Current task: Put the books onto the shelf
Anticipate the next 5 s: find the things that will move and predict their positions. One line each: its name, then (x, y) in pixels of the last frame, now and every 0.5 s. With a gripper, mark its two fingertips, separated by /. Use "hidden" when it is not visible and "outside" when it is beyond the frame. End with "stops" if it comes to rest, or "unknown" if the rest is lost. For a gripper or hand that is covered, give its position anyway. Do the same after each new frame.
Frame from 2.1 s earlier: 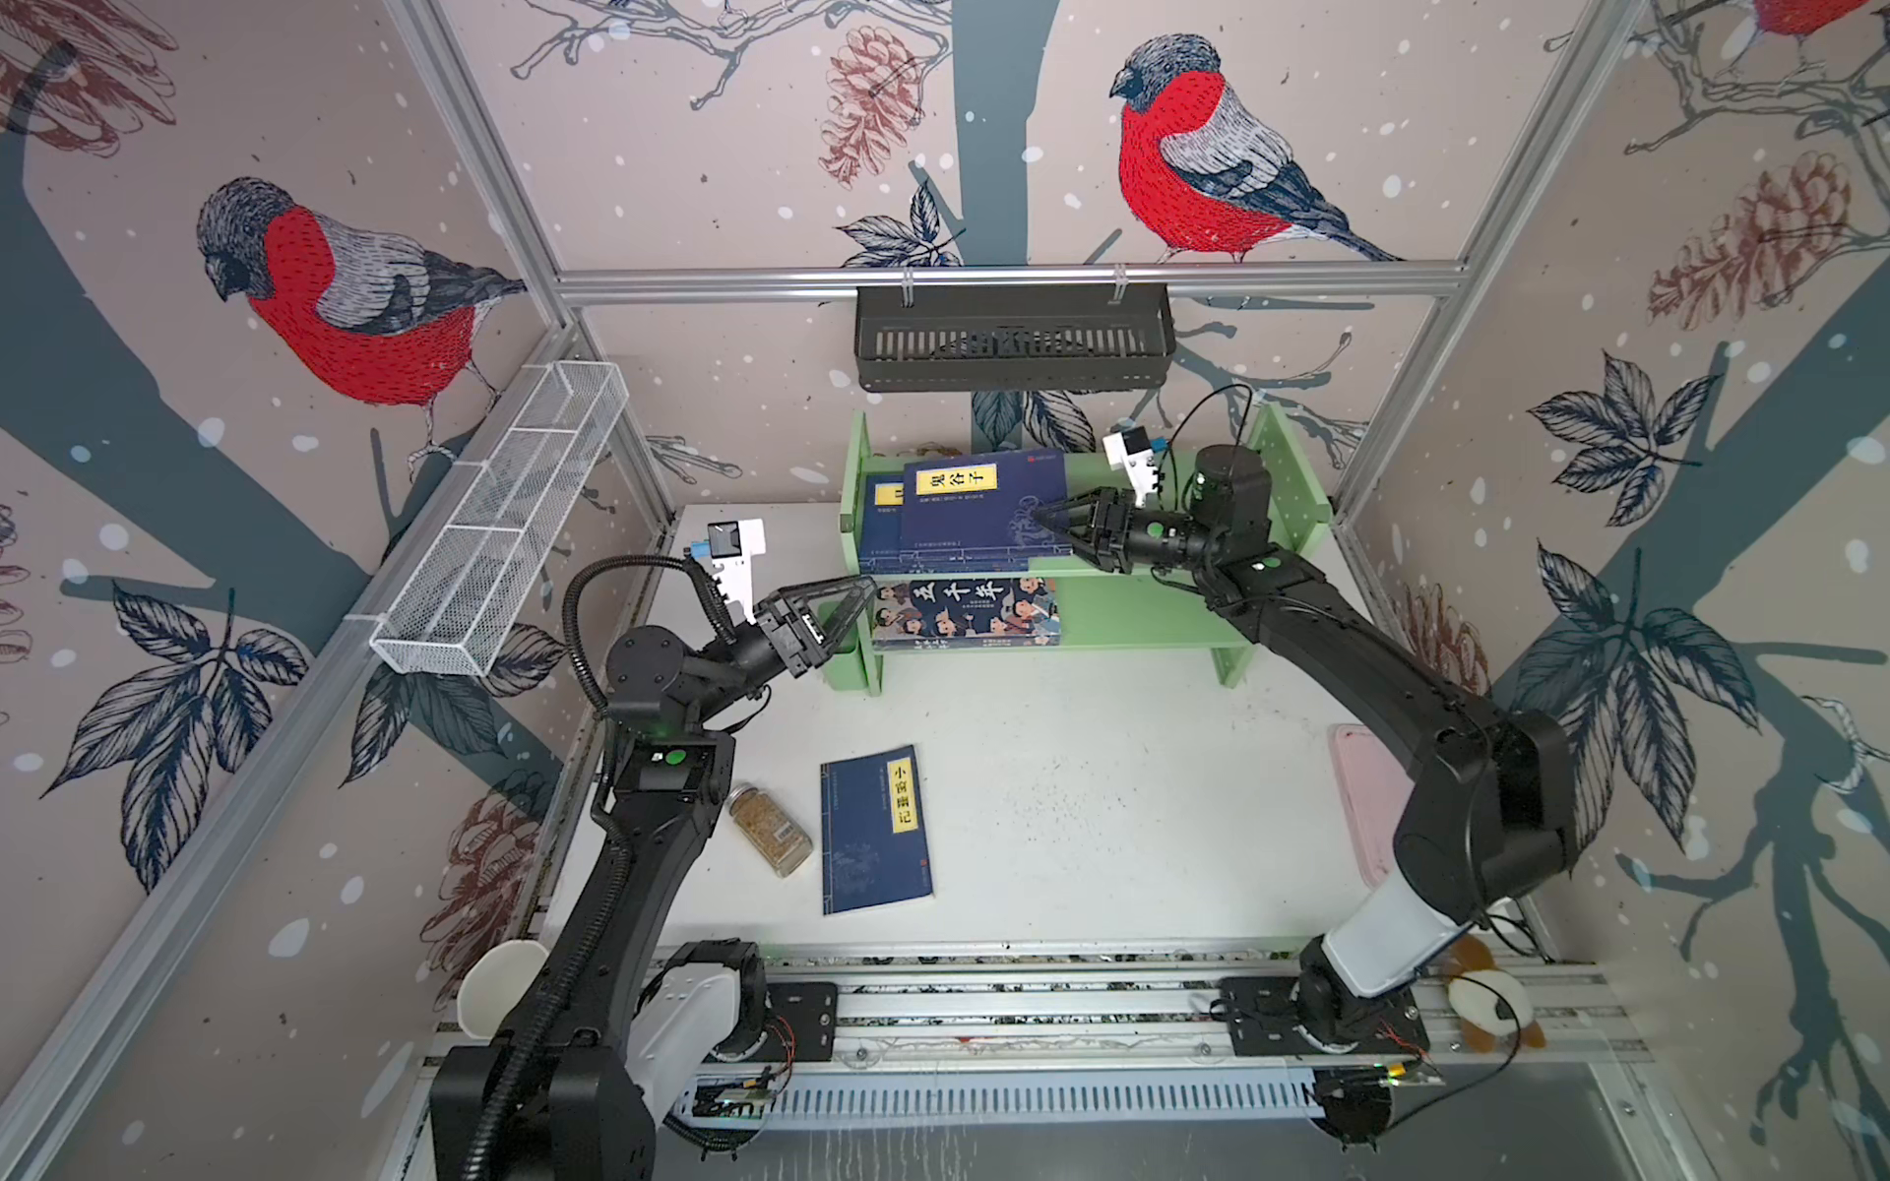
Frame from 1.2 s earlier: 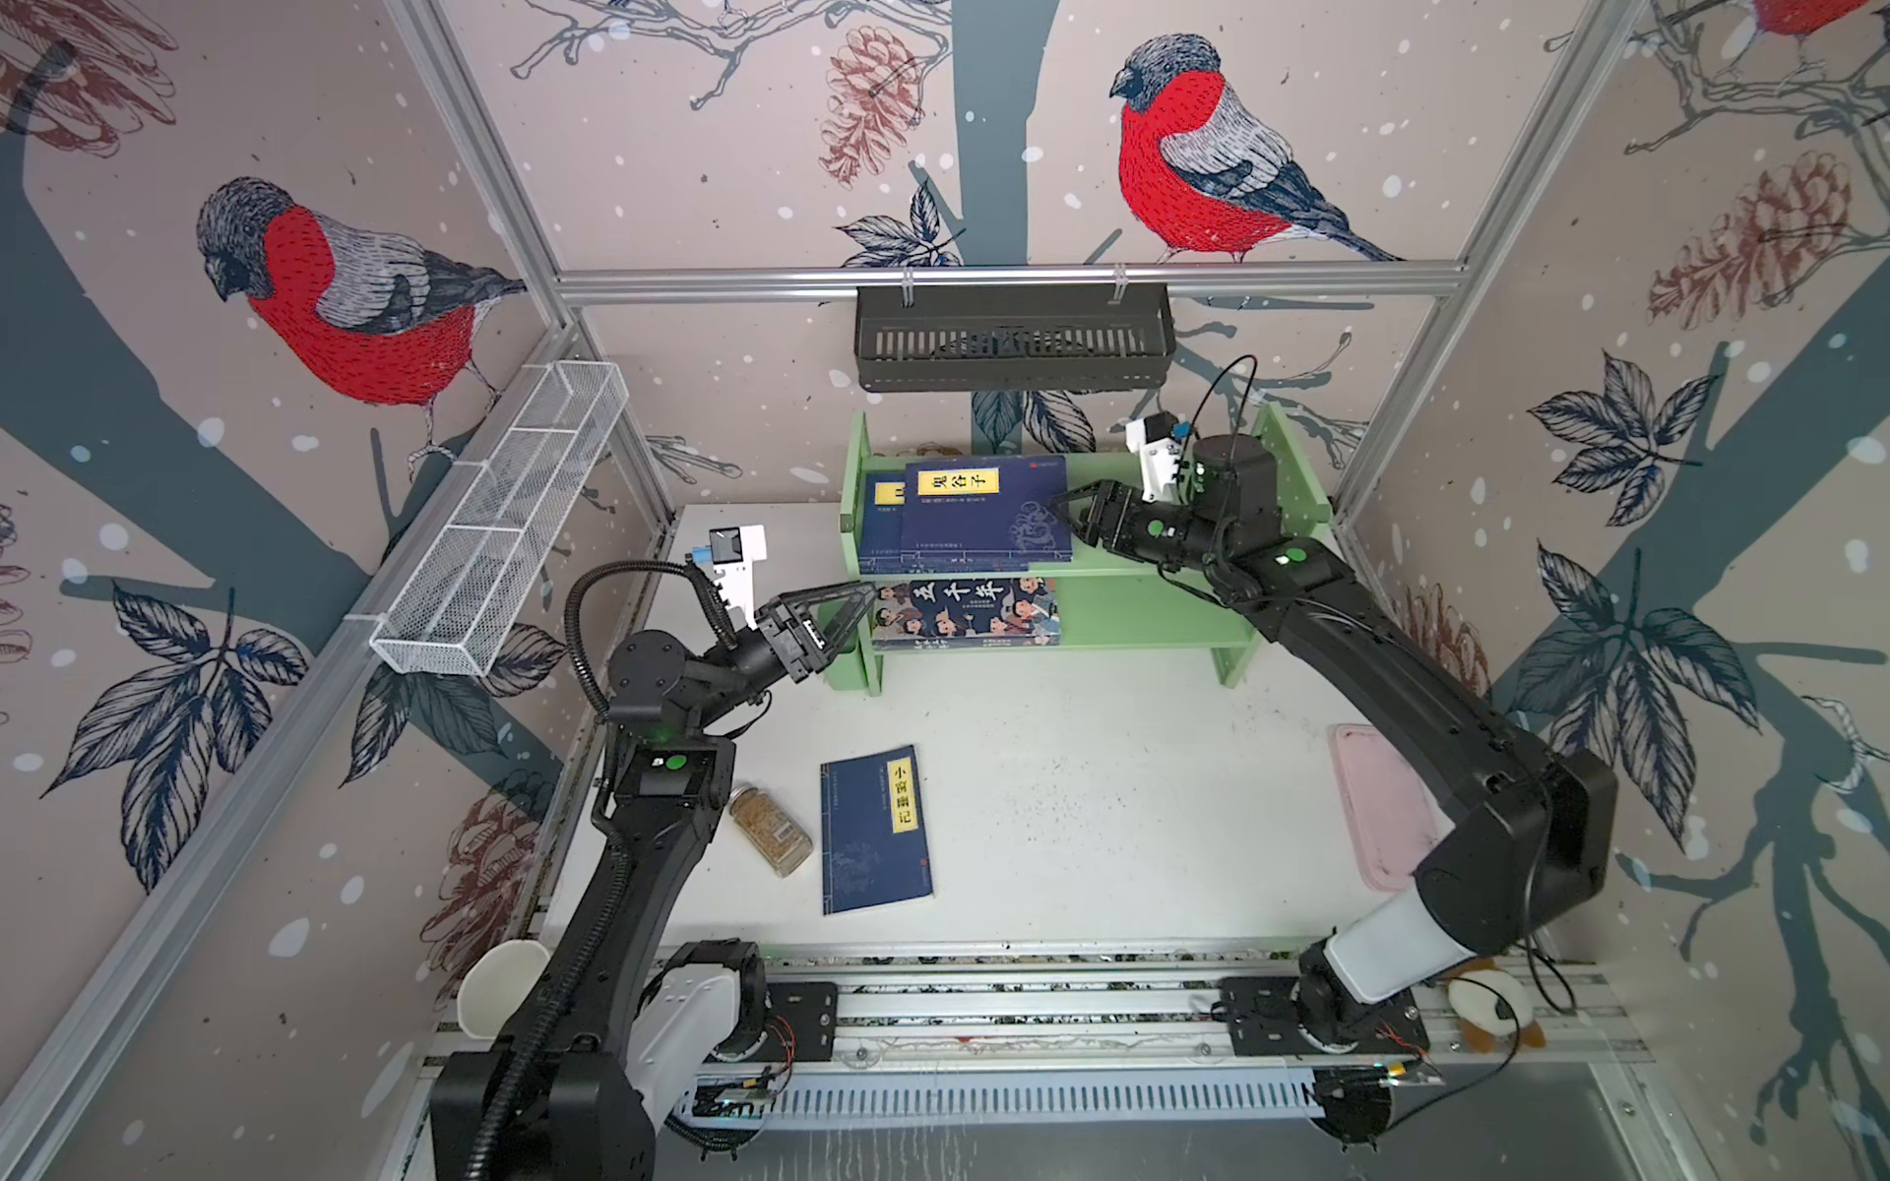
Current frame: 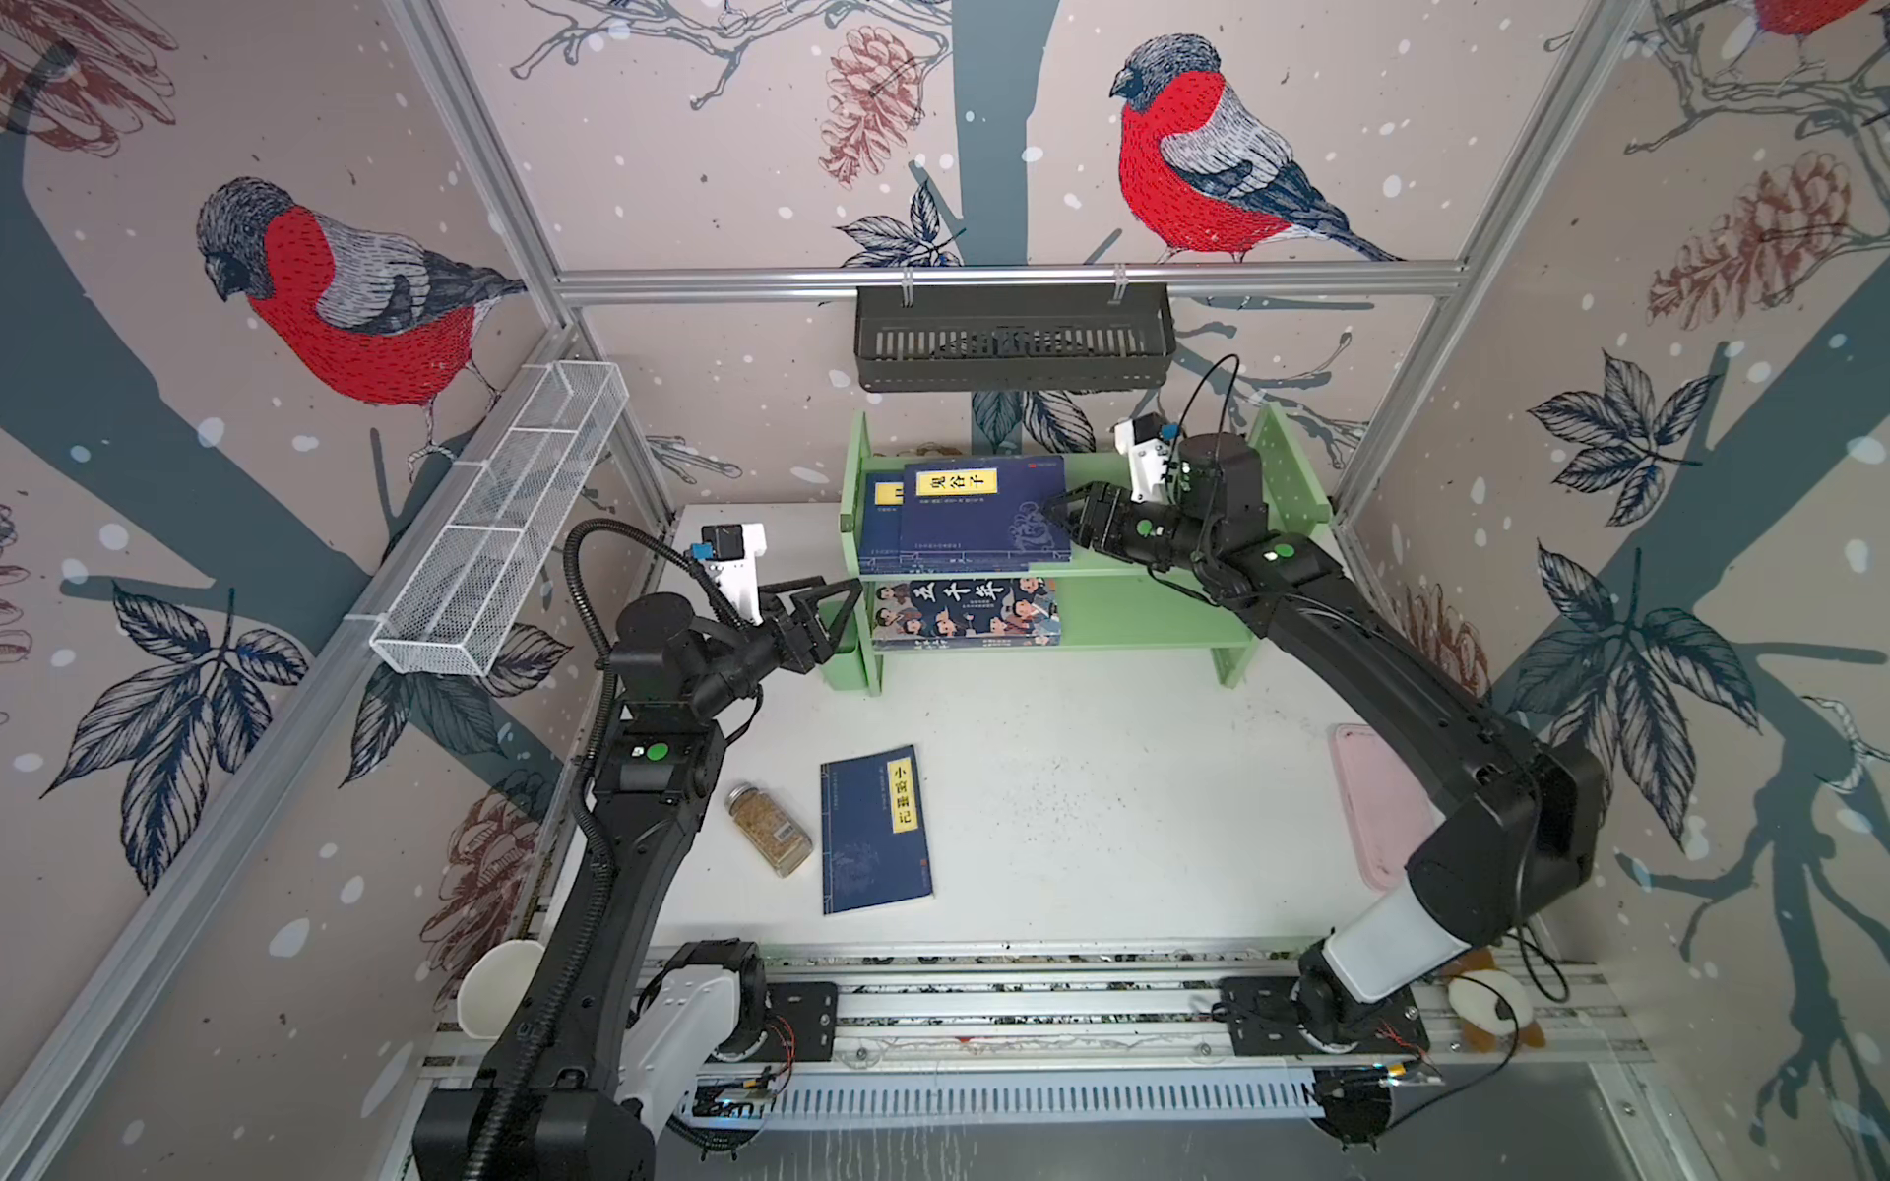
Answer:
dark navy book with yellow label: (986, 511) (985, 511) (979, 512) (968, 513) (960, 514) stops

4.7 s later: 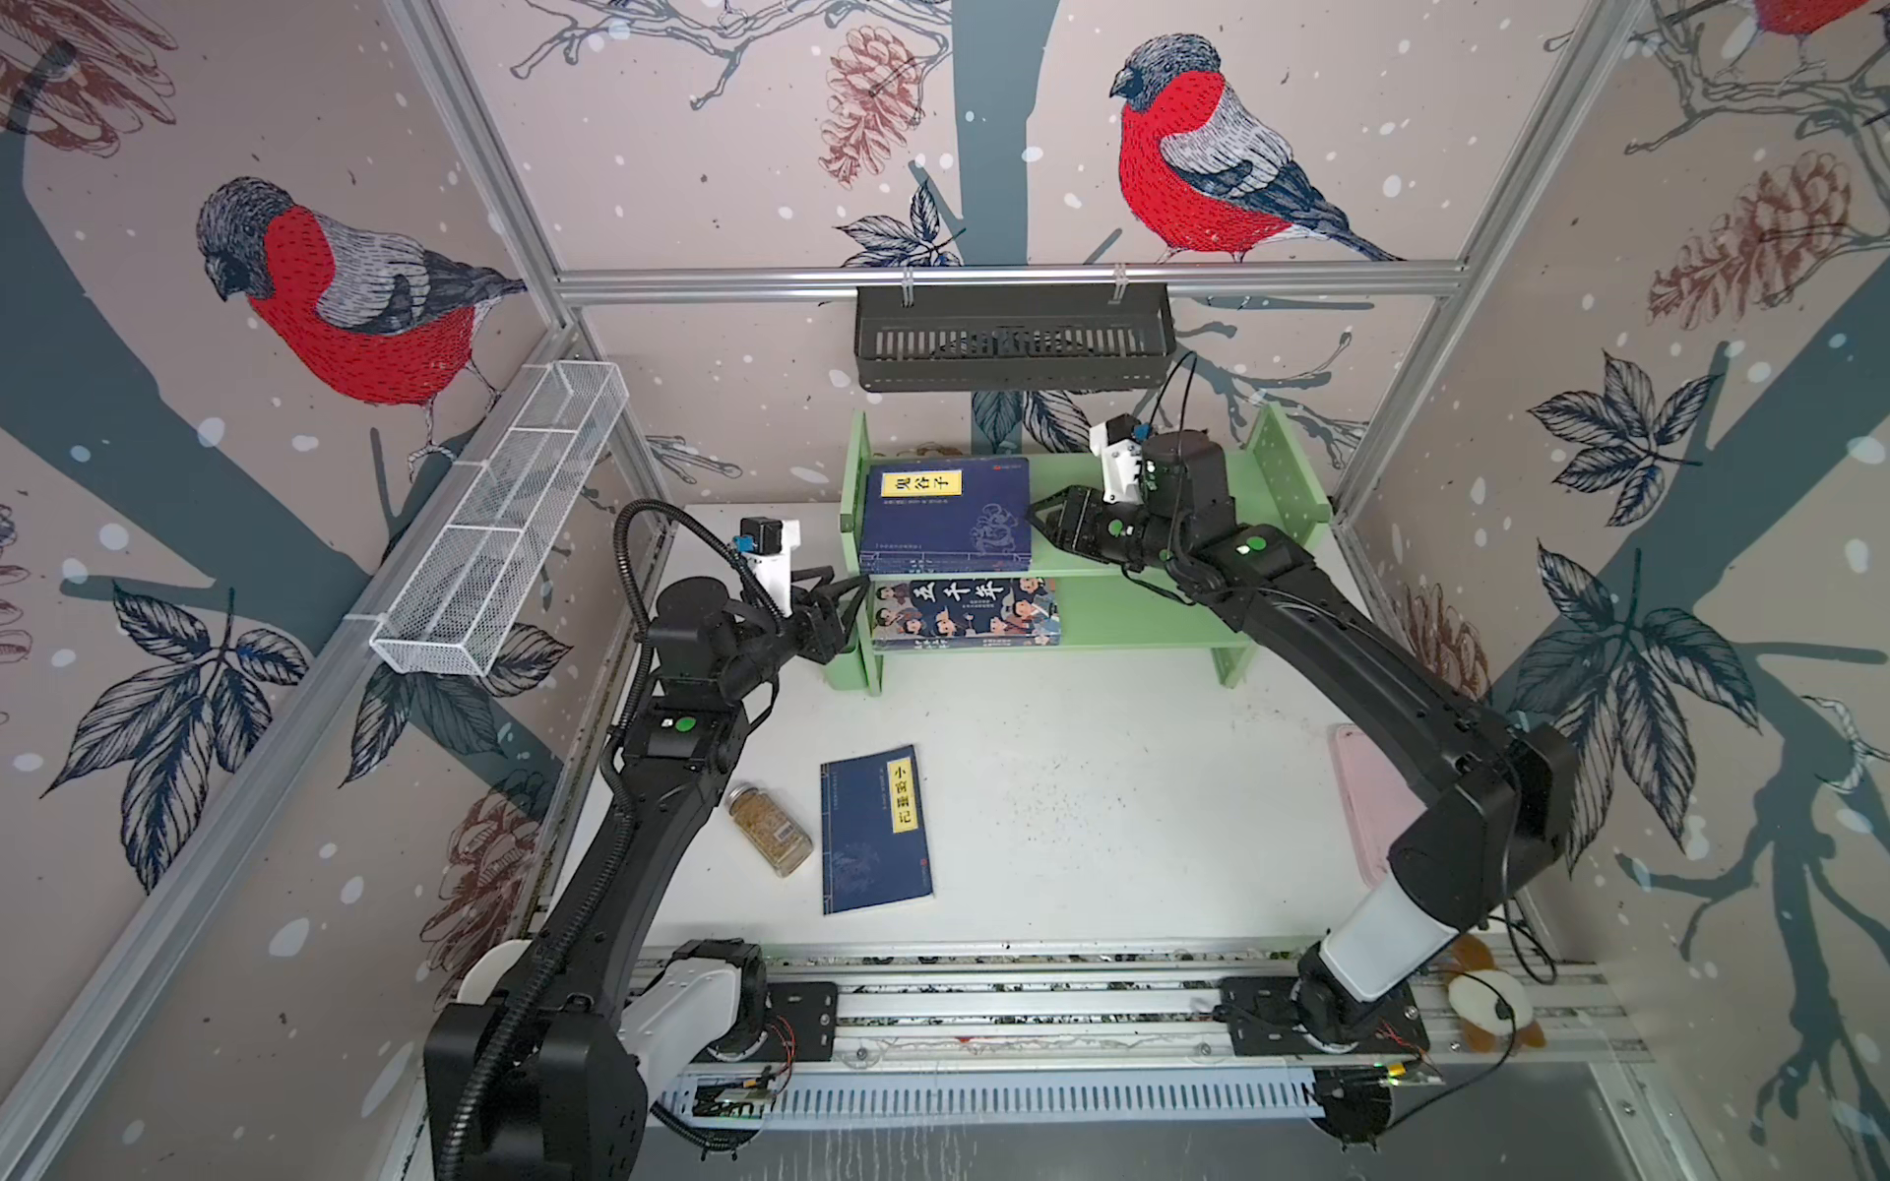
robot's left gripper: (834, 570)/(867, 579) (837, 581)/(869, 591) (837, 596)/(869, 607) (837, 599)/(870, 610) (837, 600)/(869, 611) (826, 594)/(860, 603) (827, 658)/(859, 654) (826, 736)/(857, 719) (815, 762)/(847, 741) stops
robot's right gripper: (1025, 512)/(1045, 518) (1018, 501)/(1036, 506) (1015, 499)/(1026, 501) (1013, 496)/(1024, 499) (1013, 492)/(1034, 495) (1032, 540)/(1045, 540) (991, 693)/(1015, 685) (958, 805)/(988, 799) (919, 794)/(948, 789) (898, 794)/(920, 790) (911, 784)/(913, 784)

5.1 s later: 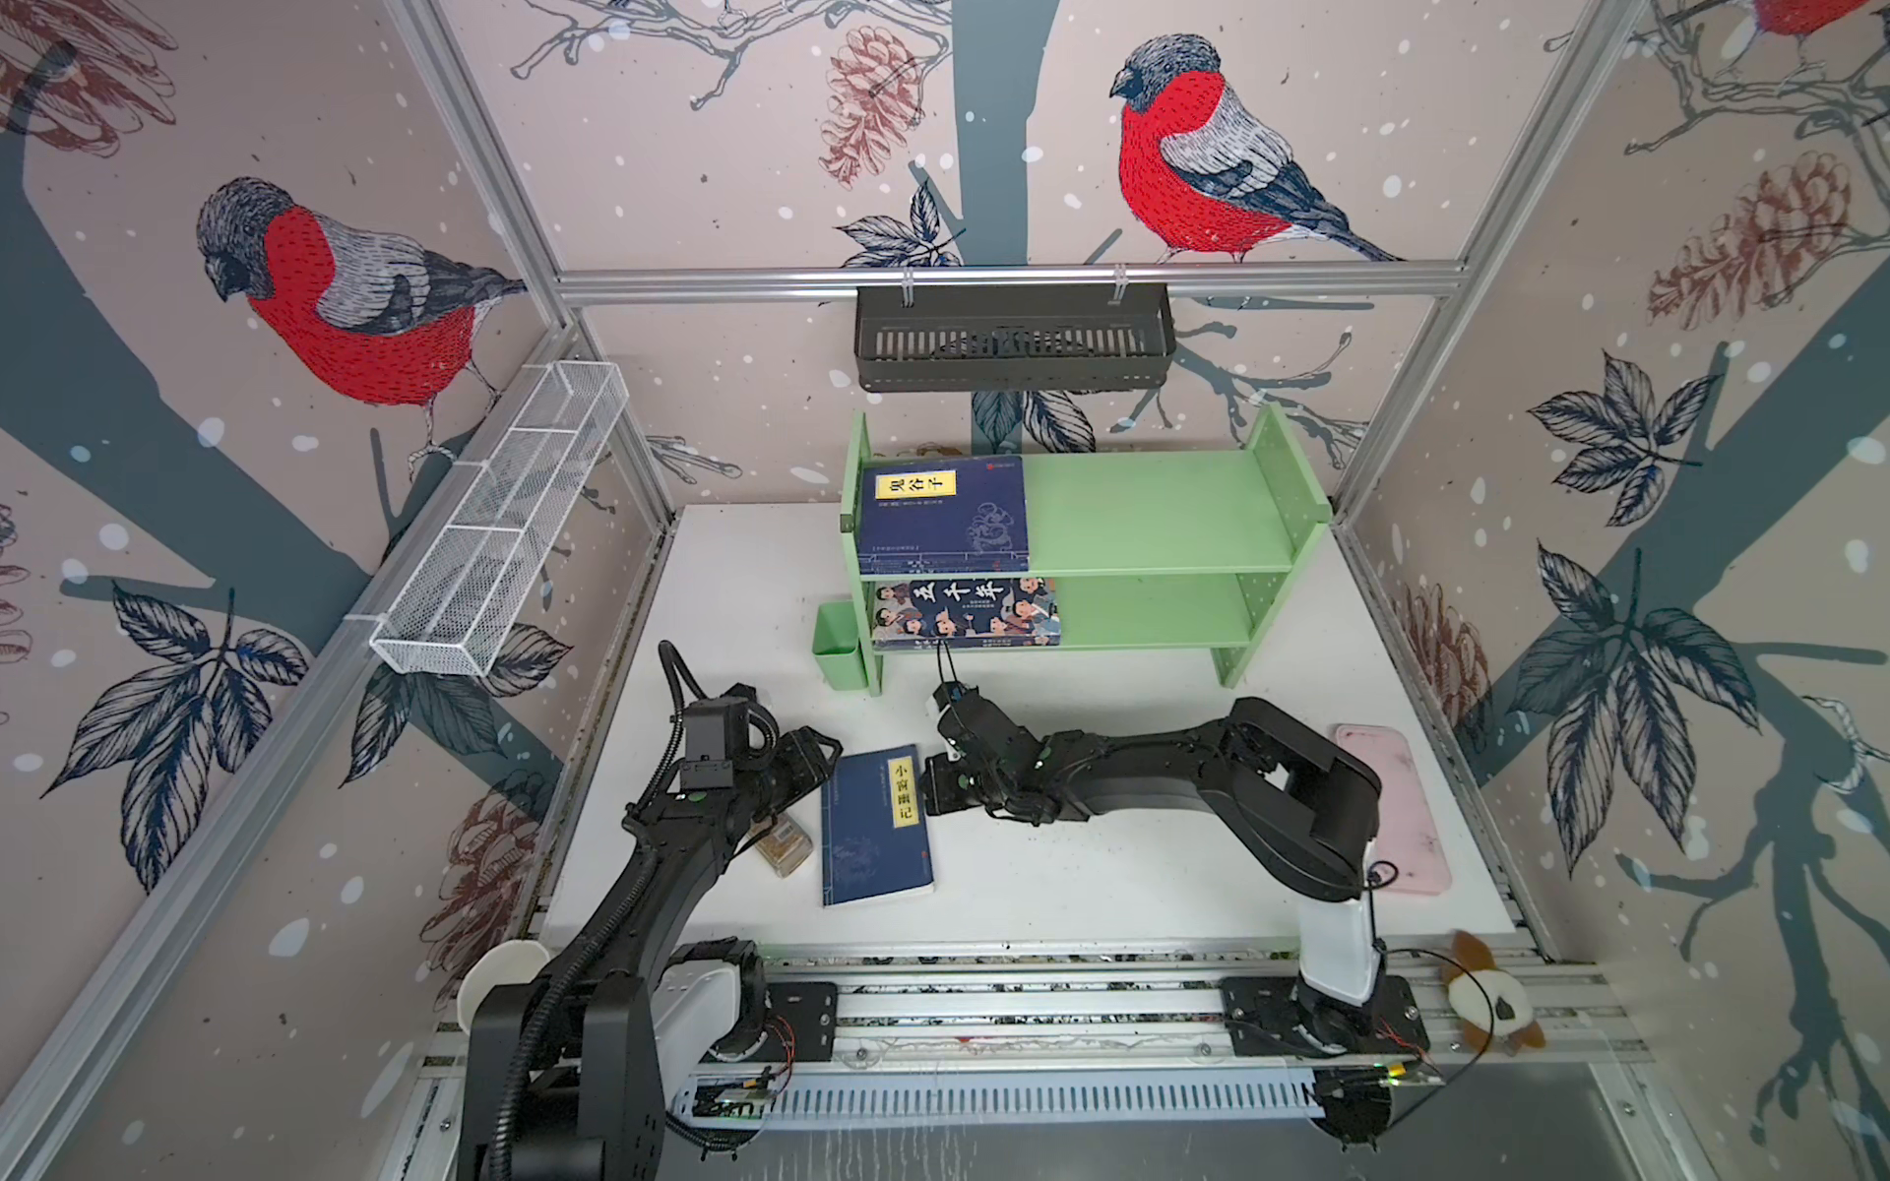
blue book with yellow label: (874, 824) (877, 817) (880, 810) (885, 809) (909, 812) (936, 809) (937, 809) (942, 809) (950, 809) (960, 803) (953, 794)
robot's left gripper: (810, 768)/(840, 746) (828, 760)/(855, 742) (829, 766)/(860, 749) (845, 776)/(875, 761) (869, 784)/(895, 769) (882, 794)/(906, 777) (881, 803)/(904, 787) (896, 808)/(915, 795) (896, 798)/(919, 782) stops
robot's right gripper: (922, 783)/(923, 783) (980, 779)/(983, 779) (944, 810)/(968, 806) (932, 815)/(954, 815) (948, 800)/(962, 801) (977, 774)/(1002, 774) (977, 804)/(1002, 803) (970, 804)/(990, 804) (986, 801)/(989, 801) (995, 793)/(998, 793) (991, 780)/(993, 780)

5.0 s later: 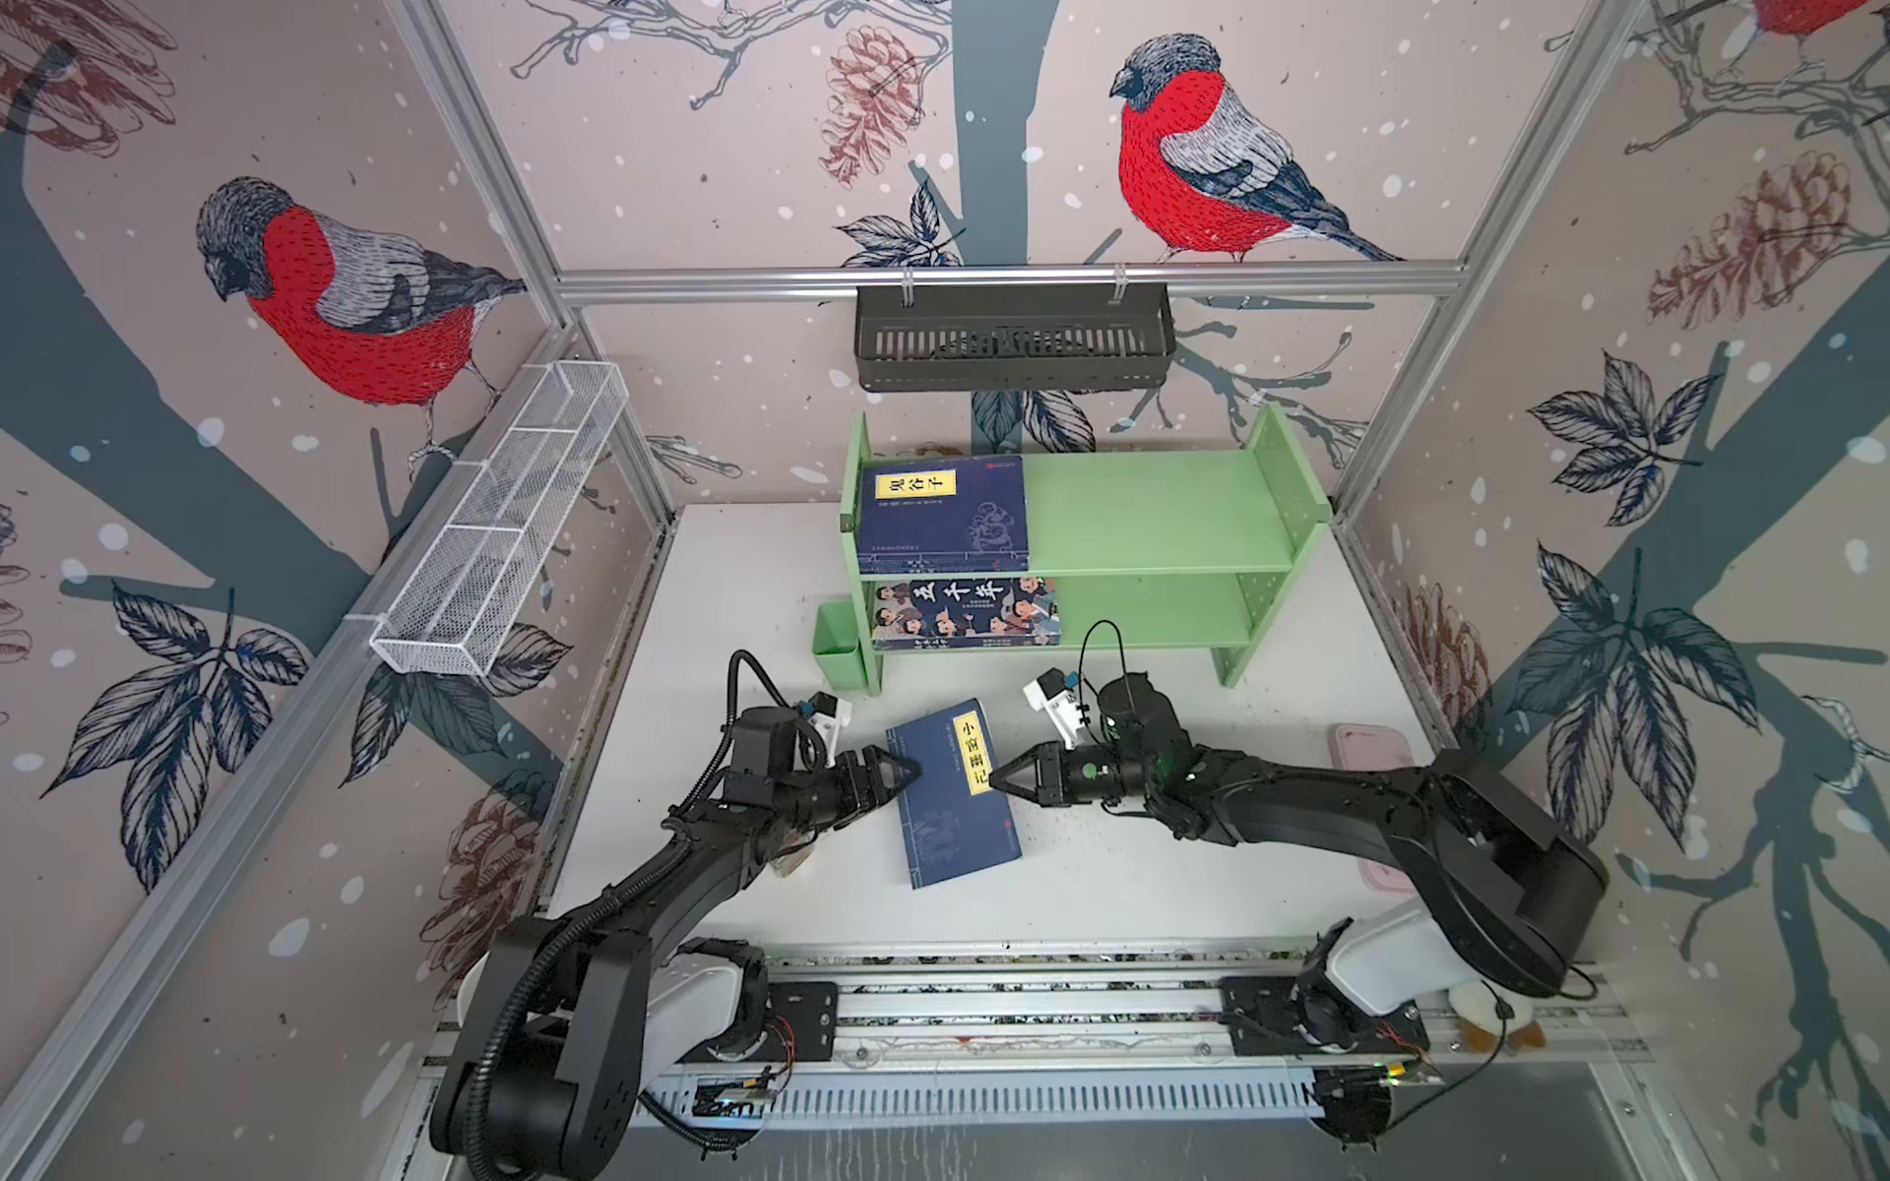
blue book with yellow label: (954, 794) (942, 791) (936, 788) (957, 786) (975, 763) (976, 640) (937, 527) (924, 514) (921, 517) (931, 523) (1001, 529)
robot's left gripper: (889, 788)/(919, 771) (921, 758)/(923, 755) (916, 750)/(918, 748) (938, 745)/(940, 744) (965, 733)/(966, 736) (959, 587)/(960, 589) (898, 487)/(899, 486) (889, 483)/(889, 482) (884, 488)/(884, 487) (885, 509)/(885, 503) (901, 557)/(908, 561)
robot's right gripper: (991, 781)/(993, 781) (985, 777)/(987, 777) (1000, 759)/(1017, 760) (1082, 735)/(1106, 739) (1136, 701)/(1159, 707) (1174, 646)/(1187, 642) (1053, 637)/(1067, 622) (973, 625)/(993, 610) (944, 602)/(960, 591) (958, 569)/(958, 569) (1057, 549)/(1058, 547)

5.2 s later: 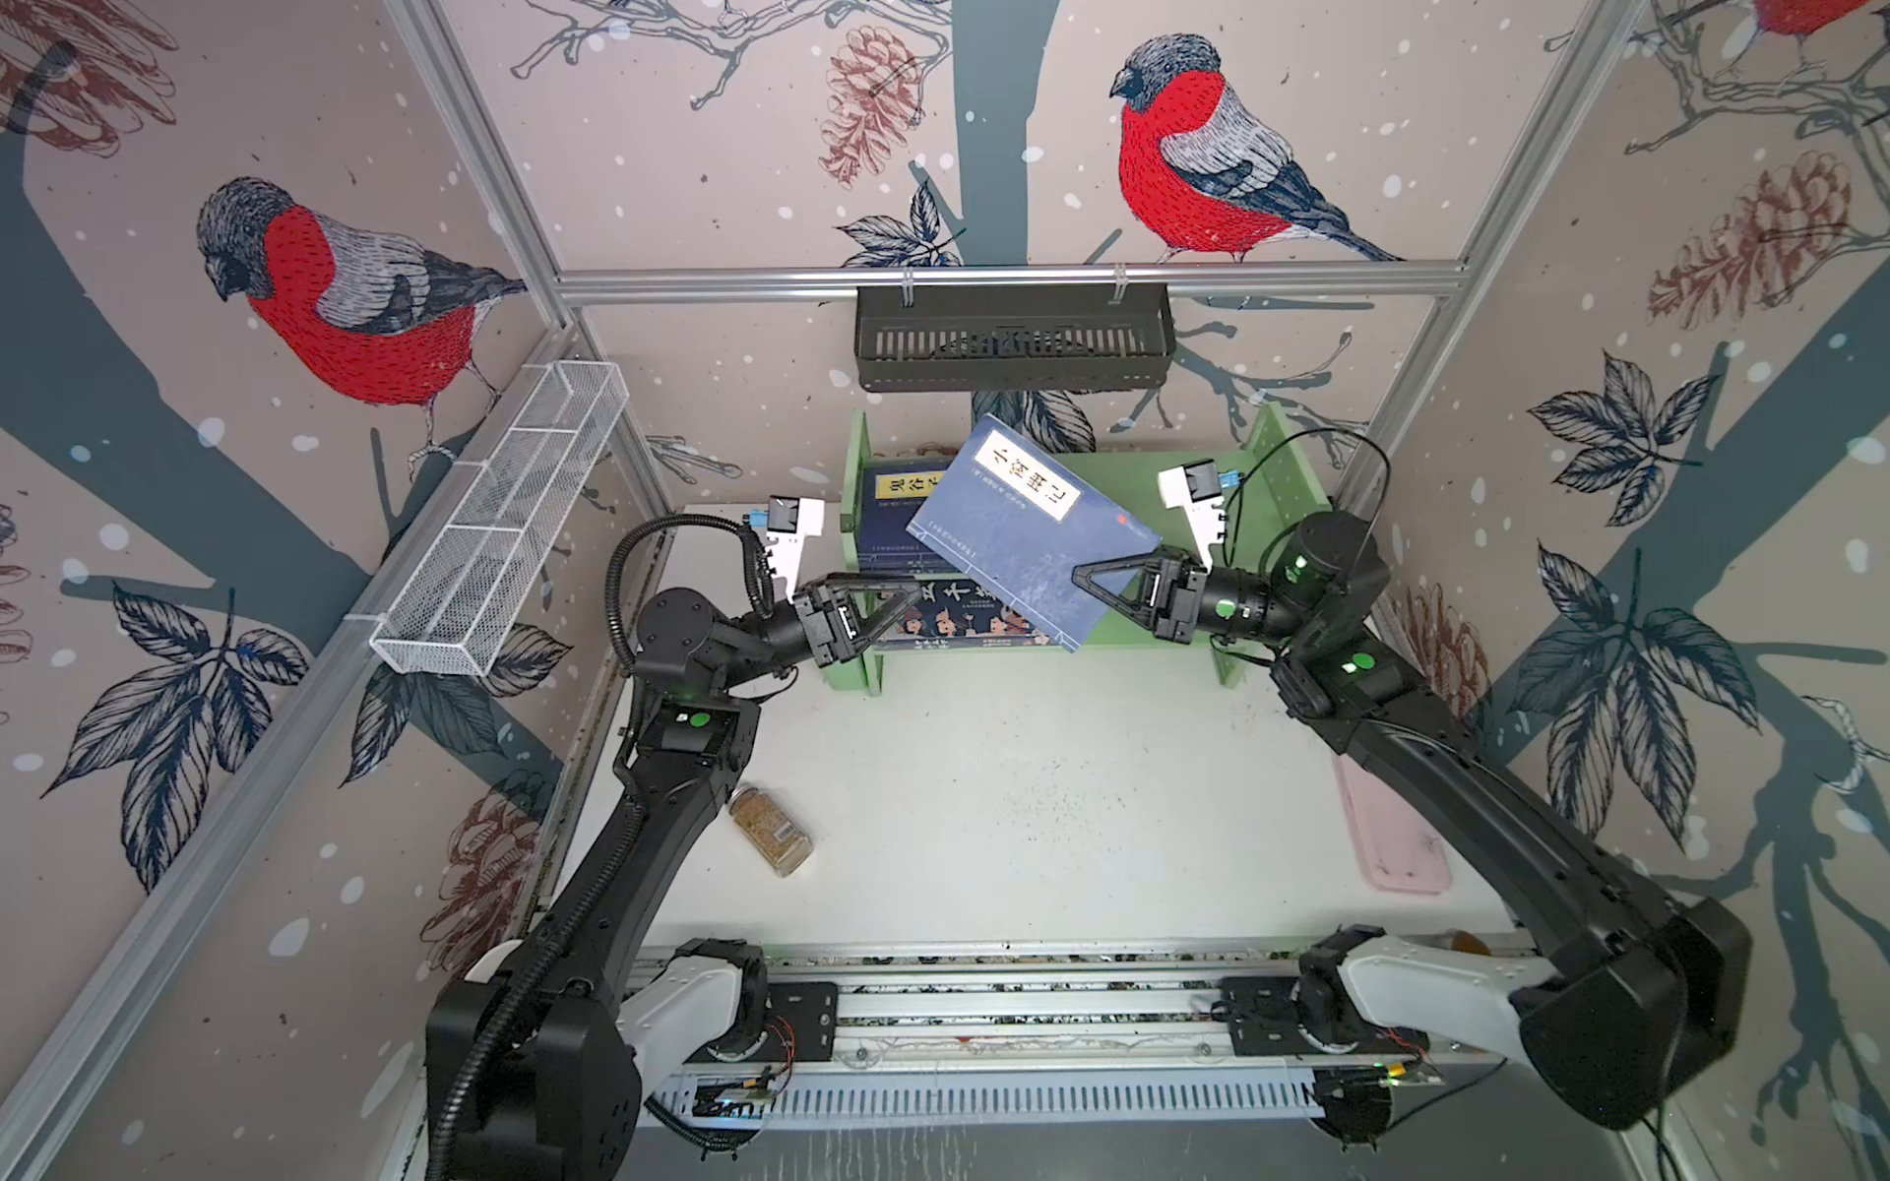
blue book with yellow label: (1034, 531) (1015, 589) (992, 595) (968, 553) (966, 551) (983, 527) (997, 501) (1001, 484) (973, 482) (957, 487) (960, 505)
robot's left gripper: (914, 581)/(918, 588) (927, 597)/(927, 605) (933, 599)/(933, 600) (912, 560)/(912, 560) (910, 562)/(910, 561) (908, 562)/(908, 561) (883, 554)/(894, 561) (850, 542)/(868, 548) stops
robot's right gripper: (1074, 573)/(1074, 571) (1060, 619)/(1059, 617) (1057, 622)/(1056, 610) (1058, 616)/(1059, 609) (1038, 606)/(1040, 604) (1050, 585)/(1050, 584) (1090, 540)/(1091, 539) (1071, 527)/(1073, 527) (1042, 519)/(1044, 521) (1024, 524)/(1026, 525) (1020, 524)/(1028, 532)

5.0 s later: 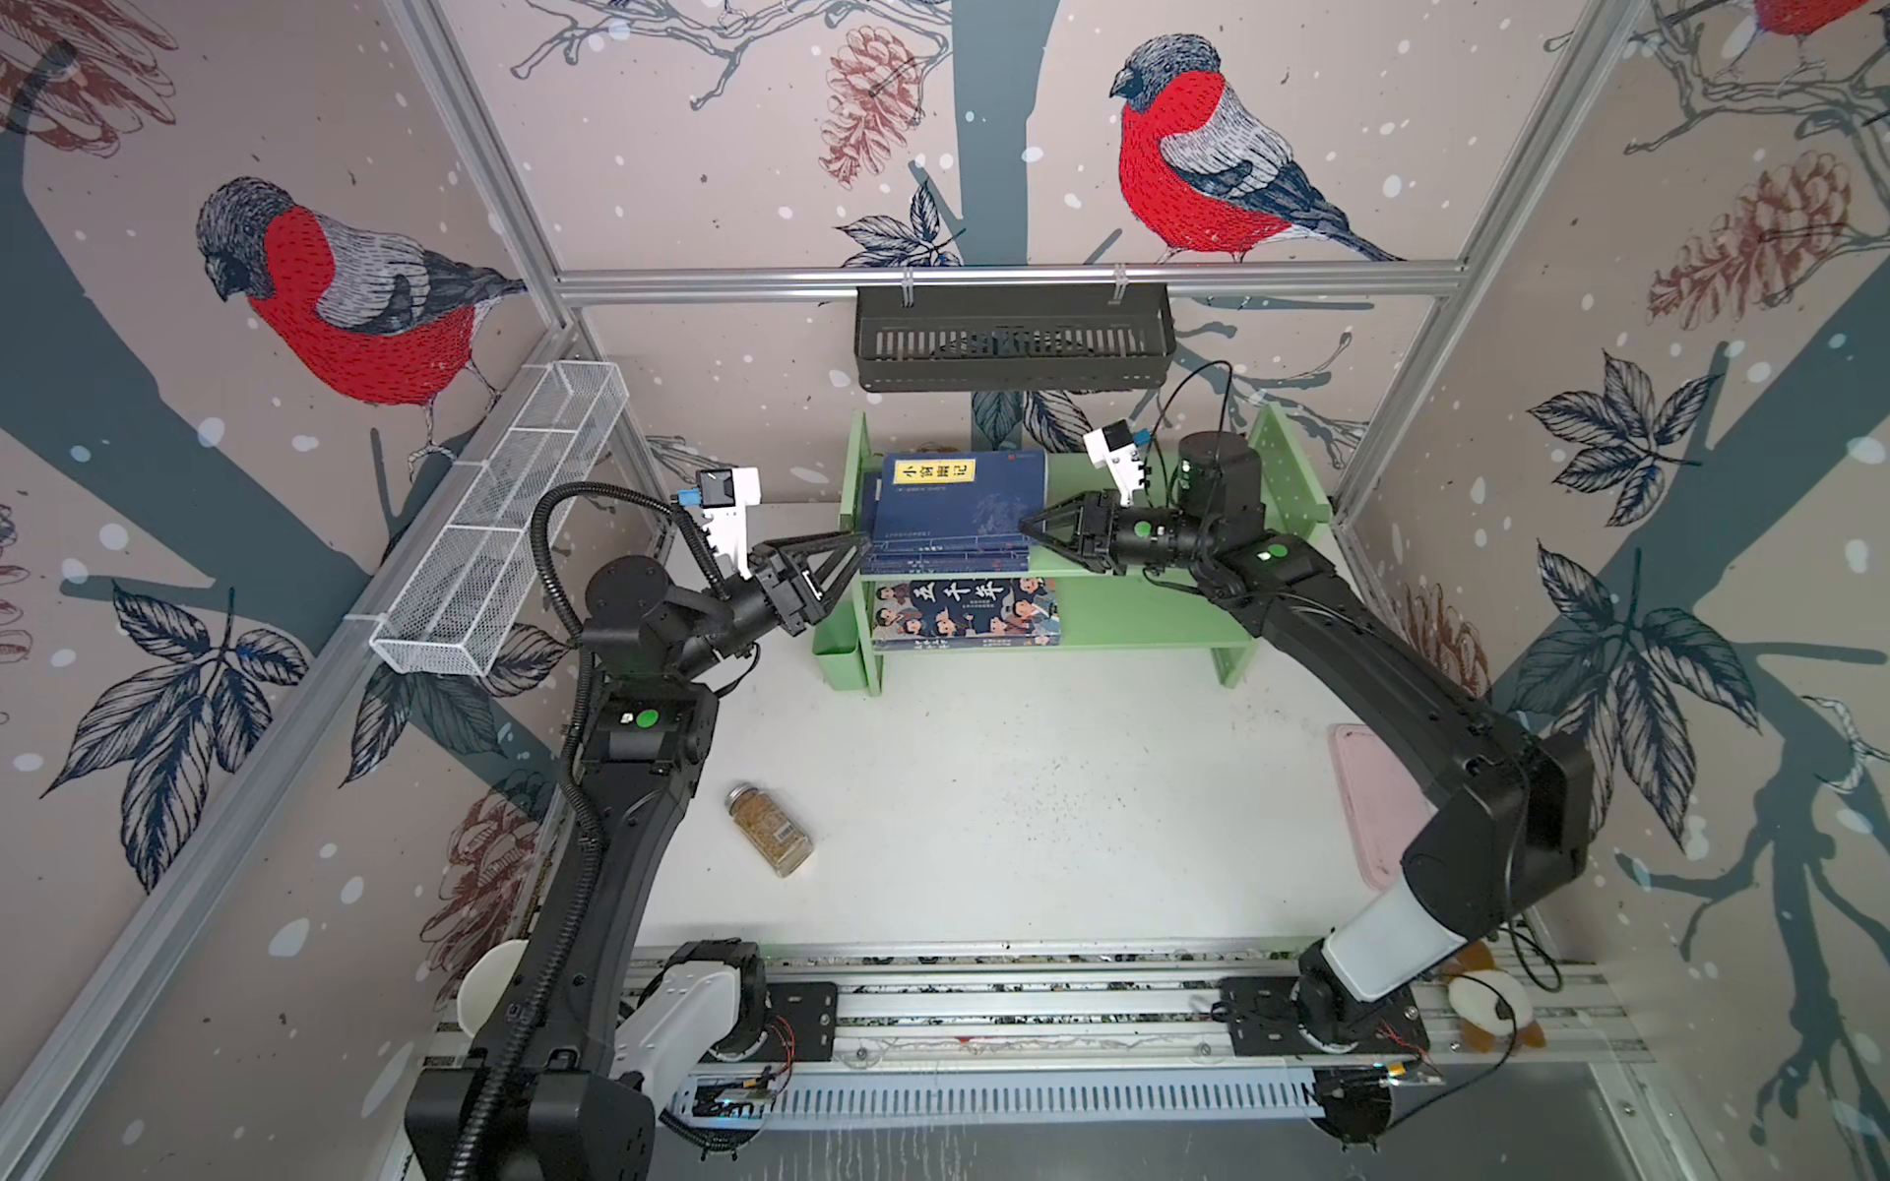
robot's left gripper: (850, 534)/(868, 539) (850, 537)/(867, 542) (850, 541)/(868, 546) (850, 544)/(868, 549) (850, 544)/(868, 549) (846, 542)/(865, 547) (821, 546)/(855, 561) (828, 579)/(858, 594) stops
robot's right gripper: (1020, 524)/(1028, 532) (1031, 520)/(1054, 531) (1033, 518)/(1054, 527) (1033, 523)/(1047, 529) (1030, 519)/(1038, 522) (1021, 517)/(1032, 521) (1048, 506)/(1064, 511) (1038, 562)/(1052, 565) (1026, 552)/(1038, 554) (1020, 542)/(1031, 545) (1021, 534)/(1037, 538)

